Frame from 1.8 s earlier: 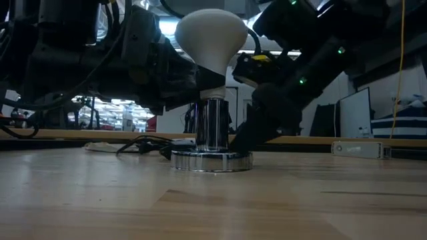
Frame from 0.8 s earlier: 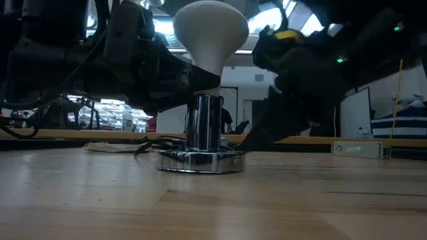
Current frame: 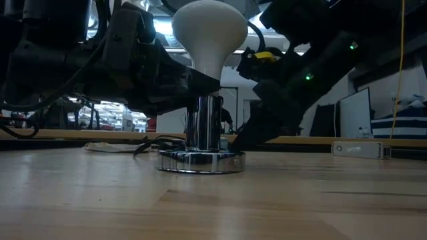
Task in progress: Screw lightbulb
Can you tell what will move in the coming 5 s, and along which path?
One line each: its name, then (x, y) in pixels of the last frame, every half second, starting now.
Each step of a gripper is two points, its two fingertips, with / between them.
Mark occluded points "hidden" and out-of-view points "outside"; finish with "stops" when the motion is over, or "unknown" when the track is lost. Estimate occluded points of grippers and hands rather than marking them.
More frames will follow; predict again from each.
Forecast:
white light bulb: (209, 44) (209, 44) (213, 44) (218, 45) (219, 46) (222, 47) (238, 52) (257, 59) (259, 59) (256, 58) (250, 57)
chrome lamp base with socket: (202, 140) (202, 140) (197, 140) (196, 140) (197, 140) (199, 140) (217, 140) (238, 141) (241, 141) stops
bundled black power cord: (168, 145) (175, 145) (251, 151) (287, 154) (288, 154) (292, 154) (308, 154) (323, 154) stops
robot's left gripper: (209, 112)/(212, 107) (209, 112)/(213, 108) (209, 113)/(212, 108) (208, 113)/(212, 109) (208, 113)/(212, 109) (208, 113)/(212, 109) (226, 111)/(231, 108) (249, 113)/(256, 110) (249, 113)/(256, 110) (249, 112)/(256, 109) (250, 104)/(260, 95)
robot's right gripper: (232, 138)/(232, 137) (232, 149)/(232, 149) (243, 148)/(243, 148) (231, 118)/(231, 119) (254, 73)/(254, 73) (257, 120)/(257, 120) (290, 126)/(290, 126) (306, 85)/(306, 85) (280, 31)/(280, 31) (256, 18)/(256, 18) (248, 16)/(248, 16)

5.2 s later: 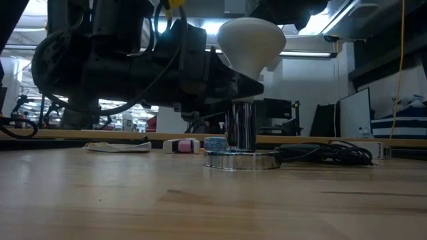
robot's left gripper: (249, 100)/(261, 89) (242, 94)/(256, 87) (242, 82)/(257, 71) (241, 80)/(252, 73) (242, 81)/(252, 75) (243, 80)/(252, 75) (243, 82)/(251, 77) (243, 83)/(251, 77) (243, 83)/(251, 77) (242, 84)/(251, 77) (243, 88)/(251, 81)
robot's right gripper: (246, 18)/(246, 18) (241, 17)/(241, 17) (239, 22)/(239, 22) (238, 19)/(238, 19) (239, 20)/(239, 20) (239, 10)/(239, 10) (268, 37)/(268, 37) (291, 88)/(291, 88) outside (338, 53)/(337, 53) (307, 105)/(307, 105)

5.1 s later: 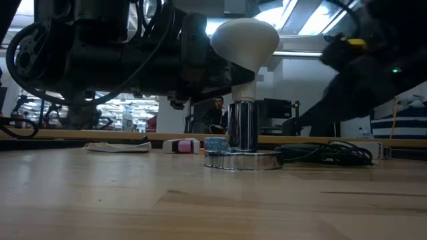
white light bulb: (245, 56) (246, 56) (246, 56) (247, 55) (246, 55) (244, 54) (243, 54) (242, 53) (241, 53) (238, 52) (235, 52)
bundled black power cord: (324, 153) (328, 154) (332, 155) (337, 155) (338, 155) (339, 155) (343, 156) (348, 156) stops
robot's left gripper: (243, 88)/(251, 82) (243, 89)/(251, 83) (243, 89)/(251, 83) (243, 90)/(251, 85) (242, 91)/(250, 86) (240, 92)/(248, 88) (239, 93)/(248, 89) (237, 95)/(246, 92) (237, 97)/(246, 94) (236, 102)/(244, 99) (236, 102)/(245, 99)
robot's right gripper: (297, 111)/(297, 111) (270, 137)/(270, 137) (269, 143)/(269, 143) (286, 147)/(286, 147) (262, 110)/(262, 110) (265, 74)/(265, 74) (284, 121)/(284, 121) (292, 138)/(292, 138) (271, 112)/(271, 112) (257, 127)/(258, 127) (256, 127)/(256, 127)

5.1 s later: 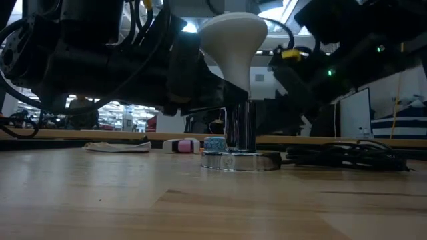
white light bulb: (234, 52) (234, 52) (233, 52) (232, 52) (232, 52) (232, 53) (233, 53) (236, 53) (241, 53) stops
robot's left gripper: (236, 102)/(245, 99) (236, 101)/(245, 99) (236, 101)/(245, 99) (236, 102)/(245, 99) (236, 102)/(245, 99) (237, 98)/(247, 92) (235, 97)/(251, 86) (236, 79)/(252, 63) (236, 75)/(251, 58) (239, 73)/(251, 58) (246, 72)/(259, 59)
robot's right gripper: (256, 121)/(256, 121) (258, 37)/(258, 37) (247, 17)/(247, 17) outside (227, 1)/(227, 1) (229, 8)/(229, 9) (230, 10)/(230, 10) (231, 9)/(231, 10) (239, 20)/(239, 20) stops

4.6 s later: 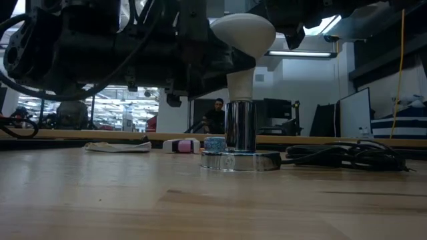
white light bulb: (242, 53) (243, 53) (249, 50) (250, 49) (244, 48) (240, 46) (239, 46) (239, 46) (238, 45) (234, 44) (232, 31)
chrome lamp base with socket: (241, 141) (242, 141) (246, 141) (246, 141) (240, 141) (236, 141) (235, 141) (235, 141) (227, 141) (208, 140) (197, 140)
bundled black power cord: (347, 156) (347, 156) (349, 156) (350, 157) (345, 156) (342, 156) (340, 156) (340, 156) (333, 156) (313, 156) (302, 155)
robot's left gripper: (241, 71)/(254, 57) (246, 72)/(259, 59) (246, 71)/(259, 58) (246, 76)/(259, 64) (246, 78)/(259, 67) (245, 75)/(258, 65) (230, 75)/(245, 65) (232, 76)/(247, 67) (244, 86)/(258, 73) (246, 79)/(259, 65) (244, 59)/(255, 48)
robot's right gripper: (241, 23)/(241, 23) (240, 22)/(240, 23) (247, 9)/(247, 9) (247, 8)/(247, 9) (238, 23)/(238, 23) (238, 20)/(238, 20) (238, 21)/(238, 21) (237, 17)/(237, 18) (238, 25)/(238, 25) (241, 30)/(241, 30) (238, 13)/(238, 13)

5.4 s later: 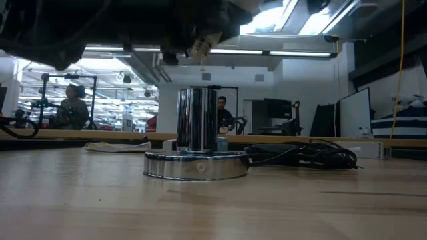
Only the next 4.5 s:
chrome lamp base with socket: (197, 140) (197, 140) (197, 140) (211, 140) (221, 140) (224, 140) stops
bundled black power cord: (302, 155) (302, 155) (302, 155) (314, 154) (322, 153) stops
robot's left gripper: (240, 26)/(250, 15) outside outside outside outside outside outside outside outside outside
robot's right gripper: outside outside (151, 112)/(152, 112) (178, 141)/(178, 141) (191, 138)/(191, 138) (197, 19)/(197, 19) outside outside outside outside

